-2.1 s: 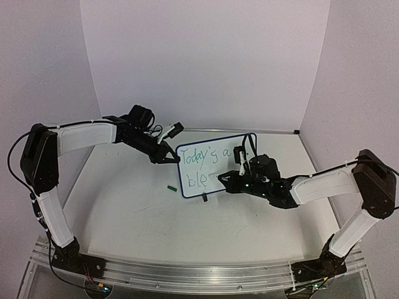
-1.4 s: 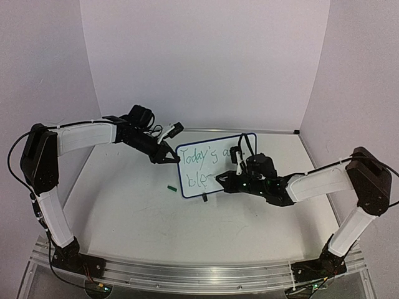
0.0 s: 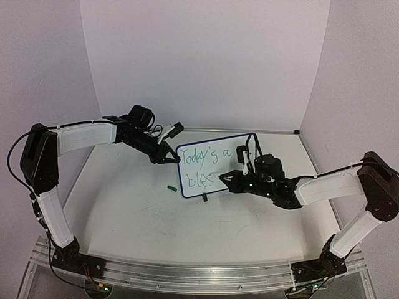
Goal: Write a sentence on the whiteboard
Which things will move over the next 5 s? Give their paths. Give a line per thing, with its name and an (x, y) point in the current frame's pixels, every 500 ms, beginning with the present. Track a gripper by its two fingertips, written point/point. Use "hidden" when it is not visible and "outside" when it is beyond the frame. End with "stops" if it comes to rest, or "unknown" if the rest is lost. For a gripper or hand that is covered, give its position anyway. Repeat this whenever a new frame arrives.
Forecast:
white marker with green tip: (221, 178) (225, 176) (224, 175) (227, 181) (229, 187) (225, 186) (228, 178) (232, 175) stops
right gripper: (219, 179)/(220, 176) (224, 177)/(225, 174) (223, 176)/(223, 174) (226, 183)/(227, 180) (227, 188)/(228, 185) (224, 187)/(225, 184) (227, 179)/(227, 177) (231, 177)/(231, 174) stops

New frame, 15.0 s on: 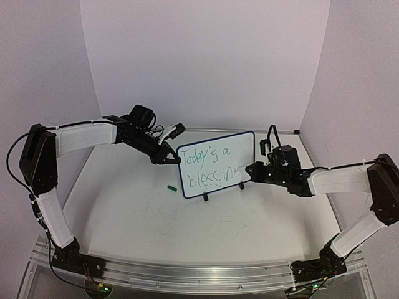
white marker with green tip: (246, 169) (247, 172) (246, 176) (245, 181) (246, 169) (246, 171) (244, 171) (245, 169) (246, 168) (247, 171) (252, 174)
right gripper: (245, 170)/(246, 168) (245, 172)/(246, 170) (245, 176)/(246, 174) (244, 182)/(245, 179) (244, 170)/(245, 168) (244, 171)/(245, 169) (243, 171)/(244, 169) (244, 170)/(244, 167) (244, 169)/(245, 167) (246, 172)/(246, 169) (251, 176)/(251, 173)

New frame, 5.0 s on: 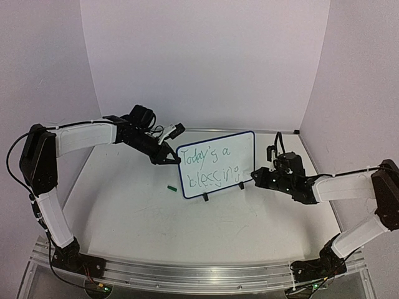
white marker with green tip: (252, 174) (251, 179) (250, 178) (251, 178) (262, 170) (267, 170) (269, 169) (268, 171) (266, 173) stops
left gripper: (180, 162)/(179, 159) (180, 162)/(179, 159) (180, 162)/(179, 159) (180, 162)/(179, 159) (180, 162)/(179, 159) (180, 166)/(179, 163) (173, 155)/(172, 151) (162, 138)/(162, 135) (164, 154)/(163, 152) (168, 168)/(168, 166) (171, 181)/(173, 179)
right gripper: (251, 176)/(251, 173) (249, 180)/(250, 178) (249, 180)/(250, 176) (250, 179)/(250, 176) (261, 171)/(261, 168) (266, 170)/(266, 168) (267, 170)/(268, 167) (267, 172)/(267, 169) (264, 174)/(265, 171) stops

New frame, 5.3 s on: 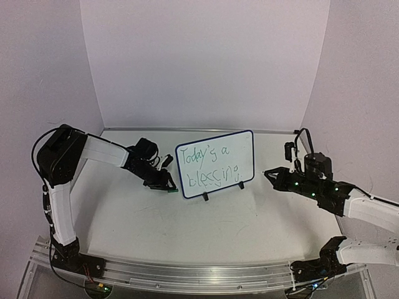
white marker with green tip: (266, 173) (268, 173) (269, 175) (270, 175) (271, 176) (270, 178) stops
green marker cap: (173, 191) (175, 192) (175, 192) (174, 191) (167, 195) (159, 210) hidden hidden hidden hidden hidden
left gripper: (174, 190)/(176, 188) (173, 197)/(174, 194) (173, 197)/(174, 194) (171, 196)/(173, 189) (164, 201)/(166, 193) (156, 217)/(160, 207) (159, 224)/(162, 215) (165, 225)/(167, 220) (173, 222)/(174, 218) (172, 220)/(174, 216) (172, 217)/(173, 214)
right gripper: (264, 174)/(264, 171) (266, 174)/(267, 171) (267, 176)/(268, 173) (269, 176)/(270, 173) (270, 178)/(270, 175) (269, 180)/(270, 176) stops

